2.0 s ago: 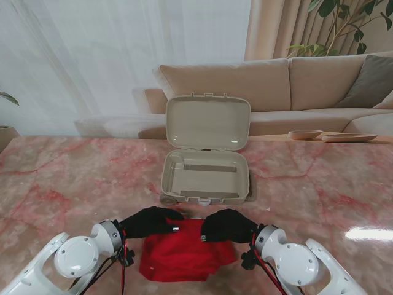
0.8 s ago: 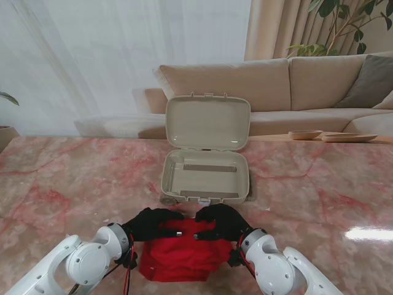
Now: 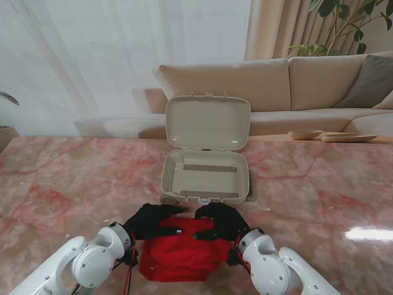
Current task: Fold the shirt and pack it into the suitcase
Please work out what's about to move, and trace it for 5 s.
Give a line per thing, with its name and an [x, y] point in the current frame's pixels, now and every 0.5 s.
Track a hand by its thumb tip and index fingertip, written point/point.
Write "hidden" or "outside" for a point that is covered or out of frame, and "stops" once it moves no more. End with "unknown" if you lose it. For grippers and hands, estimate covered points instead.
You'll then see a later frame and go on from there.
red shirt: [186, 250] [186, 250] [186, 250] [186, 253] [187, 254] [189, 250] [190, 249] [190, 250] [193, 239] [197, 216] [199, 190]
left robot hand: [181, 232]/[184, 210] [182, 237]/[184, 214] [182, 242]/[185, 213] [183, 245]/[188, 215] [183, 245]/[188, 214] [184, 242]/[190, 210] [183, 243]/[189, 214] [182, 242]/[188, 218] [183, 230]/[190, 209] [186, 207]/[191, 187] [187, 181]/[190, 161]
right robot hand: [194, 236]/[196, 217] [194, 239]/[195, 216] [194, 242]/[194, 218] [195, 244]/[194, 220] [198, 244]/[195, 222] [201, 240]/[196, 220] [201, 237]/[196, 219] [201, 237]/[195, 221] [203, 230]/[197, 214] [204, 209]/[198, 193] [203, 183]/[198, 168]

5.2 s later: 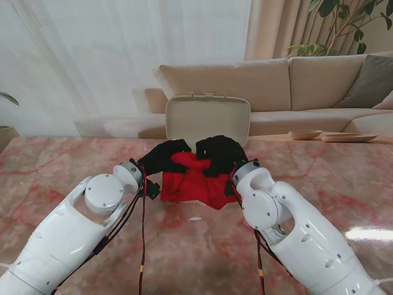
left robot hand: [188, 171]/[190, 151] [189, 168]/[192, 150] [189, 167]/[192, 150] [190, 167]/[192, 151] [190, 165]/[193, 151] [189, 164]/[192, 150] [187, 163]/[189, 148] [182, 161]/[185, 147] [181, 156]/[183, 142] [186, 158]/[188, 145] [193, 167]/[194, 155]
right robot hand: [203, 173]/[198, 157] [205, 172]/[198, 156] [205, 173]/[198, 157] [205, 172]/[199, 158] [206, 169]/[201, 156] [207, 167]/[204, 155] [209, 165]/[207, 155] [212, 166]/[211, 156] [213, 166]/[212, 155] [212, 168]/[211, 157] [212, 172]/[211, 161]

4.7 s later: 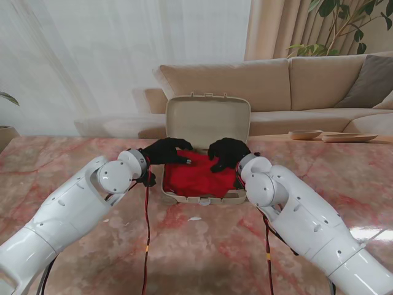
red shirt: [201, 175] [202, 176] [203, 176] [204, 176] [204, 176] [205, 176] [205, 176] [207, 176] [207, 177] [205, 179] [201, 186]
small beige suitcase: [206, 150] [206, 150] [206, 150] [206, 150] [206, 150] [206, 150] [207, 150] [209, 150] [209, 150] [207, 152] [203, 158]
left robot hand: [190, 162]/[192, 149] [194, 170]/[196, 158] [200, 176]/[203, 166] [196, 168]/[199, 157] [178, 166]/[179, 158] [163, 171]/[162, 165] [164, 177]/[163, 172] [164, 181]/[161, 175] [168, 183]/[164, 176] [167, 188]/[162, 180] [162, 195]/[157, 187]
right robot hand: [211, 170]/[210, 159] [213, 174]/[212, 163] [214, 176]/[214, 166] [216, 175]/[216, 166] [227, 171]/[232, 164] [239, 170]/[249, 164] [246, 177]/[255, 171] [243, 181]/[252, 174] [240, 183]/[250, 175] [238, 189]/[250, 178] [234, 202]/[246, 189]

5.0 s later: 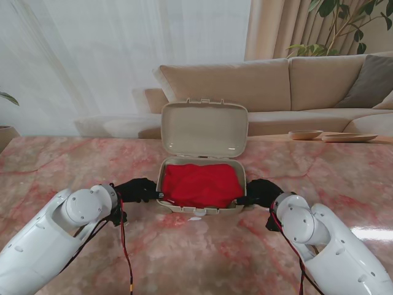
red shirt: [201, 186] [196, 192] [193, 197] stops
small beige suitcase: [203, 158] [200, 164] [197, 169] [196, 171] [196, 171] stops
left robot hand: [162, 195]/[157, 187] [158, 201]/[152, 191] [155, 208]/[149, 197] [153, 211]/[148, 200] [149, 209]/[145, 199] [143, 202]/[141, 194] [137, 191]/[135, 182] [140, 186]/[137, 177] [141, 188]/[138, 180] [141, 190]/[138, 181] [137, 192]/[134, 183]
right robot hand: [234, 202]/[246, 189] [230, 213]/[243, 199] [229, 224]/[241, 208] [232, 223]/[242, 209] [239, 212]/[249, 201] [247, 188]/[259, 182] [251, 148]/[262, 142] [244, 135]/[252, 131] [234, 132]/[244, 127] [232, 134]/[244, 127] [232, 138]/[243, 128]

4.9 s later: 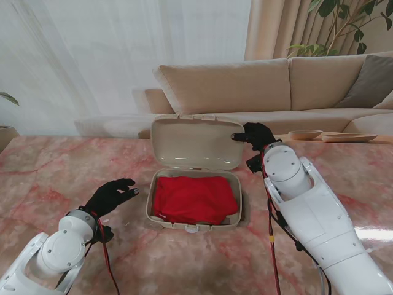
small beige suitcase: [196, 174] [196, 178] [196, 182] [197, 189] [200, 198] [200, 200] stops
left robot hand: [138, 191]/[134, 183] [136, 194]/[132, 186] [134, 196]/[130, 188] [132, 197]/[129, 189] [133, 198]/[129, 190] [132, 198]/[128, 191] [131, 199]/[128, 191] [131, 199]/[127, 192] [132, 201]/[128, 193] [139, 205]/[137, 197] [146, 204]/[144, 197]
right robot hand: [232, 136]/[243, 127] [234, 145]/[244, 132] [235, 153]/[244, 139] [238, 163]/[243, 147] [240, 176]/[245, 159] [243, 186]/[247, 171] [247, 200]/[249, 187] [250, 208]/[252, 197] [250, 213]/[253, 203] [248, 217]/[250, 207] [247, 222]/[248, 212]

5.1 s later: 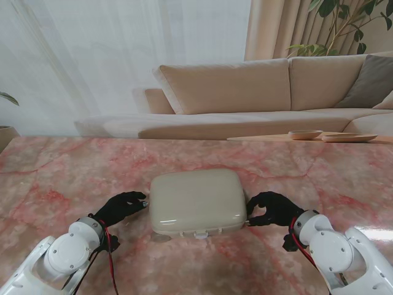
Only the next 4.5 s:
left robot hand: [147, 203]/[146, 197] [149, 202]/[148, 196] [147, 201]/[146, 195] [150, 194]/[150, 186] [170, 183]/[172, 173] [188, 175]/[192, 163] [198, 180]/[203, 169] [199, 179]/[205, 169] [202, 182]/[207, 172] [201, 184]/[208, 173]
right robot hand: [247, 222]/[248, 213] [247, 222]/[248, 213] [248, 223]/[250, 214] [253, 225]/[254, 215] [262, 230]/[259, 218] [268, 237]/[262, 224] [261, 253]/[251, 242] [246, 261]/[234, 251] [235, 257]/[223, 252] [231, 259]/[218, 256]

